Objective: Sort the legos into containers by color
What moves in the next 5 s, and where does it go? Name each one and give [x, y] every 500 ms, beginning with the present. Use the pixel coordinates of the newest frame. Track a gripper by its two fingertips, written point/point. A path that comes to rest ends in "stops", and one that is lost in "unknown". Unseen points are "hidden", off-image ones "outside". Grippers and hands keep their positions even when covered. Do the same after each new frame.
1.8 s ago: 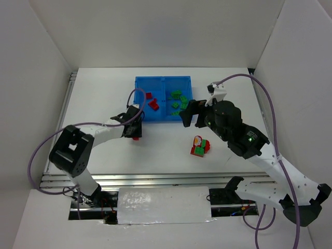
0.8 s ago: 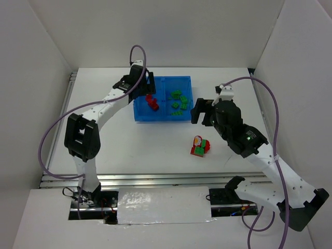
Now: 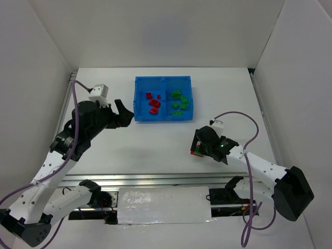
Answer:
red lego brick: hidden hidden [199, 140] [206, 136] [219, 129] [230, 124] [229, 128] [219, 120] [172, 89] [163, 93] [158, 96]
red lego with flower print: [198, 141] [193, 139] [189, 138] [187, 135] [184, 130] [182, 125] stops
robot's left gripper: [116, 114]/[133, 114] [115, 128]/[131, 129] [115, 128]/[132, 129] [115, 128]/[132, 130] [117, 129]/[133, 130] [116, 129]/[133, 130] [113, 132]/[130, 134] [113, 132]/[130, 134] [103, 130]/[121, 130] stops
robot's right gripper: [194, 146]/[211, 151] [190, 144]/[207, 148] [188, 142]/[204, 145] [185, 138]/[201, 138] [183, 140]/[192, 139] [190, 128]/[206, 132] [228, 117]/[240, 127] [229, 127]/[232, 129] [166, 87]/[170, 88] [145, 95]/[159, 94] [180, 111]/[197, 110]

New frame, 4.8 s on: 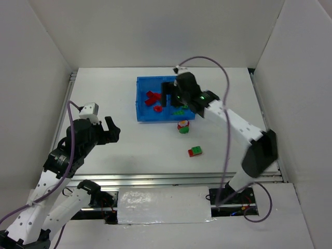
large red lego brick: [195, 152] [195, 152] [194, 152] [194, 153] [189, 147] [175, 139] [160, 140] [155, 142] [150, 137] [150, 136] [150, 146]
square green lego brick: [197, 150] [197, 150] [196, 151] [196, 151] [192, 146] [178, 139] [165, 142] [163, 145] hidden hidden hidden
robot's left gripper: [100, 130]/[119, 129] [101, 131]/[119, 130] [102, 131]/[121, 130] [102, 131]/[121, 130] [103, 131]/[121, 130] [136, 133]/[147, 139] [157, 129]/[163, 149] [161, 138]/[163, 148] [159, 133]/[162, 141] [158, 131]/[161, 139] [161, 144]/[161, 153]
robot's right gripper: [161, 101]/[178, 99] [187, 137]/[203, 137] [186, 143]/[200, 143] [191, 150]/[202, 151] [189, 148]/[199, 149] [174, 133]/[180, 137] [164, 138]/[166, 142] [163, 142]/[163, 142] [165, 137]/[166, 138] [165, 143]/[169, 142] [161, 147]/[158, 150]

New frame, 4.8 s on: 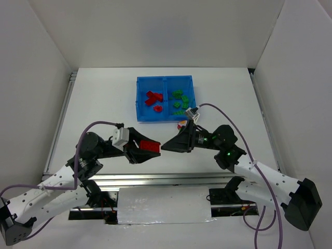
large red lego brick: [150, 146] [151, 145] [150, 143] [150, 142] [161, 136] [165, 140] [164, 141] [166, 130] [169, 134] [170, 136] [169, 137]
square green lego brick: hidden hidden hidden hidden hidden hidden hidden [170, 134] [174, 139] [173, 142] [173, 142]
robot's left gripper: [160, 144]/[160, 153] [161, 142]/[162, 152] [161, 140]/[162, 150] [159, 130]/[163, 151] [164, 129]/[167, 151] [167, 138]/[168, 146] [166, 138]/[168, 147] [163, 129]/[166, 136] [168, 135]/[169, 138] [167, 137]/[167, 142] [167, 137]/[167, 142]
robot's right gripper: [163, 145]/[161, 147] [155, 145]/[152, 151] [146, 142]/[144, 147] [146, 141]/[147, 145] [160, 134]/[166, 135] [165, 140]/[172, 140] [162, 141]/[174, 139] [181, 150]/[186, 134] [173, 145]/[177, 129] [177, 140]/[176, 128] [174, 139]/[172, 134]

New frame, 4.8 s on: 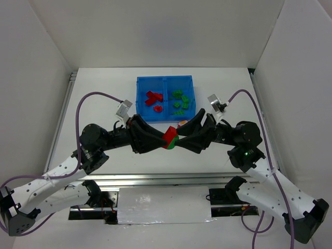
large red lego brick: [169, 136] [168, 137] [168, 139] [168, 141] [158, 132] [143, 114] [144, 103] [152, 98] [147, 108] stops
square green lego brick: [173, 143] [173, 142] [173, 143] [173, 144] [176, 129] [178, 103] [176, 97] [173, 106] stops
robot's left gripper: [167, 137]/[167, 142] [167, 135]/[166, 144] [163, 126]/[166, 141] [170, 138]/[171, 141] [160, 128]/[163, 134] [138, 115]/[145, 118] [143, 91]/[150, 91] [144, 87]/[160, 87] [129, 89]/[146, 90] [123, 114]/[139, 118] [123, 116]/[139, 119]
robot's right gripper: [175, 141]/[173, 131] [174, 140]/[172, 134] [173, 140]/[172, 134] [172, 142]/[172, 137] [178, 137]/[179, 131] [176, 91]/[182, 91] [178, 77]/[193, 80] [191, 106]/[206, 110] [176, 133]/[192, 133] [175, 130]/[188, 129] [174, 137]/[183, 135]

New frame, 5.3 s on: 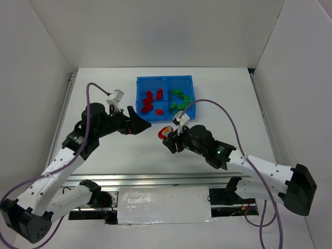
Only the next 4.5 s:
red lego with flower print: [165, 132] [162, 135] [163, 135] [153, 100] [153, 97] [159, 103] stops
small green lego brick: [168, 139] [165, 142] [165, 144] [173, 138] [179, 129] hidden [181, 95] stops
robot's left gripper: [139, 123]/[150, 124] [156, 134]/[164, 135] [162, 133]/[165, 133] [146, 100]/[151, 99] [141, 85]/[155, 81] [115, 93]/[132, 90] [93, 117]/[113, 114] [73, 117]/[95, 111] [64, 132]/[86, 126] [66, 132]/[87, 126]
robot's right gripper: [163, 142]/[170, 135] [160, 145]/[166, 137] [160, 147]/[166, 138] [170, 140]/[177, 134] [178, 126]/[186, 123] [178, 92]/[187, 93] [179, 90]/[195, 92] [228, 118]/[245, 118] [238, 134]/[256, 135] [237, 134]/[255, 135]

